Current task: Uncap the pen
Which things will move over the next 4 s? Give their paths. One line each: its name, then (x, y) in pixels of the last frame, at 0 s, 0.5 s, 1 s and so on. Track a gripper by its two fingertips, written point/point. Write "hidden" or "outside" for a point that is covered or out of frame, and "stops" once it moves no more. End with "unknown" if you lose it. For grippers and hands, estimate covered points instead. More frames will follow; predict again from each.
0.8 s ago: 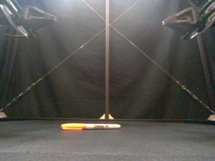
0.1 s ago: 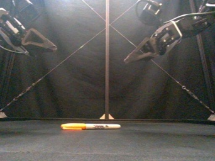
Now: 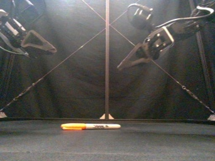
orange pen cap: (73, 127) (73, 127) (73, 127) (74, 117) (74, 99) (73, 79) (73, 80) (74, 79) (67, 79)
white marker pen body: (96, 127) (96, 127) (96, 127) (96, 118) (95, 101) (93, 83) (93, 83) (94, 80) (103, 77)
robot's left gripper: (48, 47)/(48, 47) (45, 51)/(45, 51) (44, 53)/(44, 53) (45, 54)/(43, 52) (61, 58)/(54, 49) (70, 75)/(65, 67) (69, 79)/(66, 72) (68, 78)/(67, 75) (61, 77)/(60, 74)
robot's right gripper: (122, 61)/(122, 61) (105, 95)/(104, 96) (108, 111)/(107, 110) (109, 114)/(108, 114) (104, 85)/(104, 86) (104, 76)/(104, 77) (104, 76)/(104, 77) (105, 73)/(105, 75) (116, 70)/(116, 72)

